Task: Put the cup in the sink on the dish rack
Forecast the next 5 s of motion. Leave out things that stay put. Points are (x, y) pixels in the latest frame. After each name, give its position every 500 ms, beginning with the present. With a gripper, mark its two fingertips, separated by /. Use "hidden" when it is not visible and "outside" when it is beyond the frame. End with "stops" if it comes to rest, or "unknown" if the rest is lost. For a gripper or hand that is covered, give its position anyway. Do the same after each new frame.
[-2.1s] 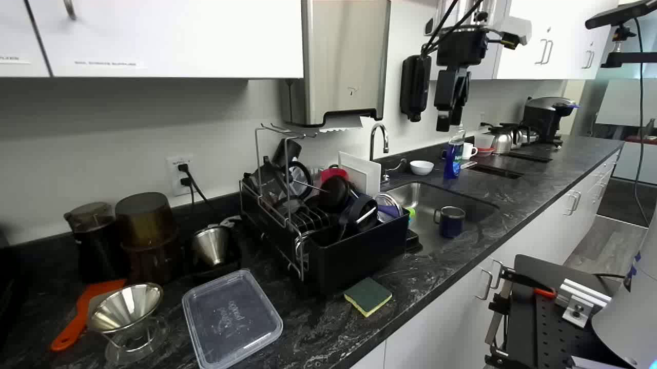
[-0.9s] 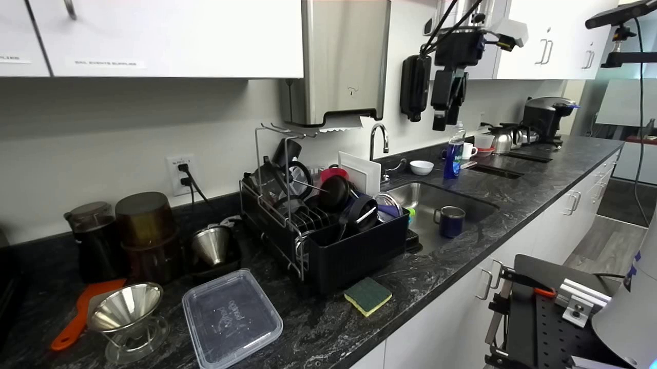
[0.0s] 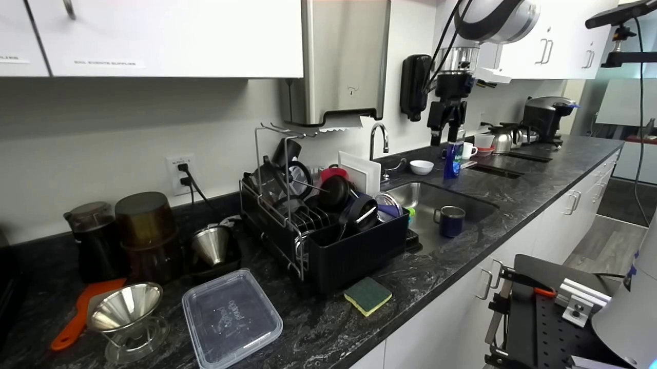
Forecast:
gripper: (450, 141)/(435, 146) (453, 150)/(438, 156) (452, 151)/(437, 157) (459, 162)/(444, 169) (463, 167)/(450, 174) (469, 173)/(455, 180) (469, 176)/(456, 183) (470, 199)/(459, 207) (462, 204)/(453, 212) (455, 208)/(447, 217) (456, 213)/(447, 221)

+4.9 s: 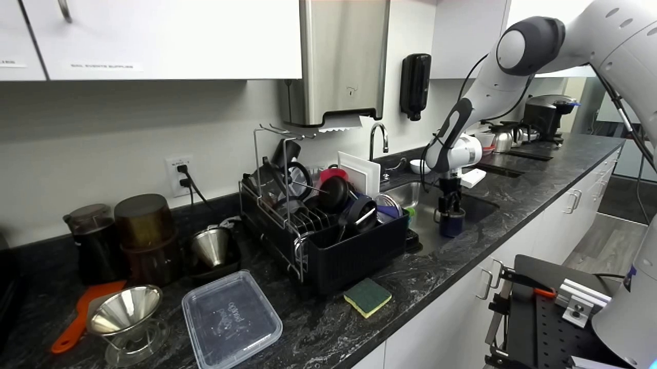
navy blue mug: (451, 221) (451, 221) (453, 221) (465, 206) (474, 196) (476, 195) (476, 195) (477, 184) (478, 173) (478, 162) (476, 151)
gripper: (456, 212)/(447, 221) (455, 216)/(449, 223) (454, 220)/(452, 222) (464, 205)/(463, 206) (474, 194)/(474, 194) (482, 192)/(483, 192) (483, 193)/(484, 193) (484, 194)/(484, 194) (476, 179)/(478, 179) (504, 150)/(506, 151) (504, 140)/(507, 141)

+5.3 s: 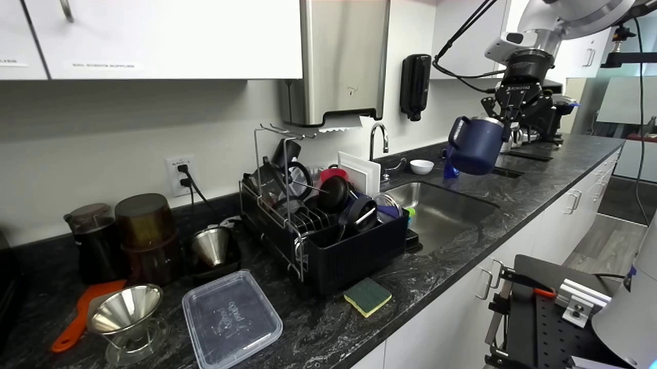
navy blue mug: (475, 145) (468, 148) (460, 151) (438, 163) (411, 170) (388, 168) (378, 167) (370, 163) (360, 155) (360, 158) (350, 146)
gripper: (500, 141)/(503, 141) (493, 141)/(497, 141) (485, 147)/(488, 147) (464, 161)/(467, 161) (435, 168)/(438, 169) (413, 167)/(416, 168) (400, 165)/(403, 166) (400, 166)/(403, 167) (386, 154)/(389, 154) (388, 160)/(391, 160) (377, 147)/(380, 148)

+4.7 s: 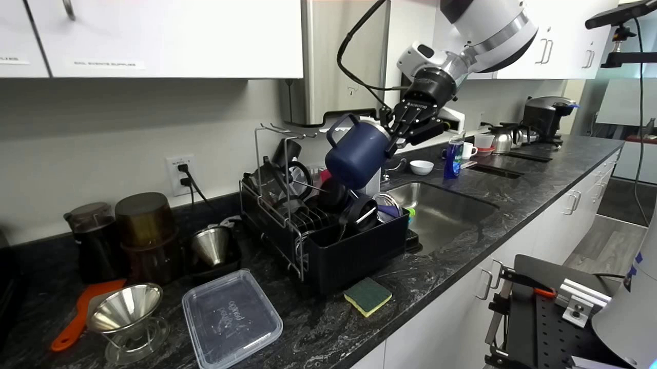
navy blue mug: (356, 154) (348, 144) (348, 148) (350, 148) (352, 148) (353, 148) (345, 147) (337, 147) (331, 148) (330, 152) (329, 156)
gripper: (384, 155)/(387, 156) (376, 149)/(379, 150) (375, 152)/(378, 153) (373, 148)/(376, 149) (373, 144)/(376, 145) (385, 154)/(389, 155) (387, 155)/(391, 156) (380, 162)/(383, 163) (356, 158)/(359, 159) (355, 168)/(357, 169) (355, 166)/(358, 167)

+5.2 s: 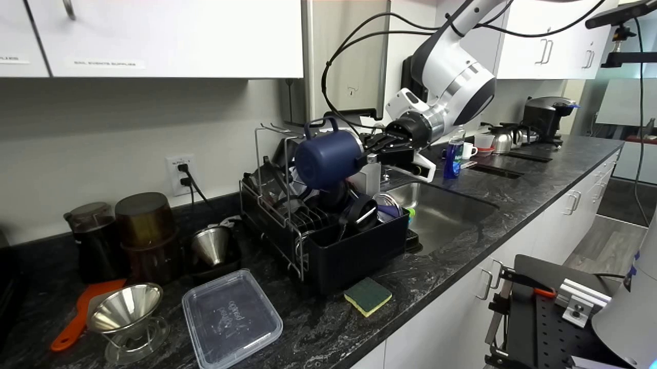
gripper: (354, 166)/(356, 167) (351, 165)/(354, 166) (351, 166)/(354, 167) (351, 166)/(353, 167) (349, 163)/(351, 164) (350, 170)/(352, 171) (348, 170)/(350, 171) (344, 169)/(346, 170) stops

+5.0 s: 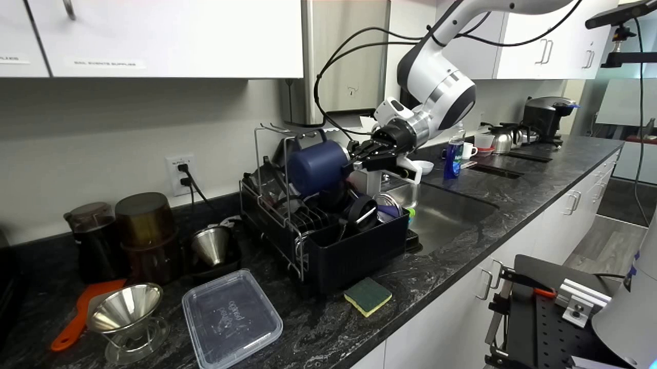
gripper: (341, 173)/(343, 174) (336, 170)/(348, 176) (333, 165)/(360, 177) (332, 159)/(361, 172) (345, 150)/(370, 162) (356, 146)/(379, 158) (374, 128)/(401, 138) (413, 106)/(452, 115) (411, 82)/(443, 93) (404, 81)/(420, 98) (412, 104)/(423, 122)

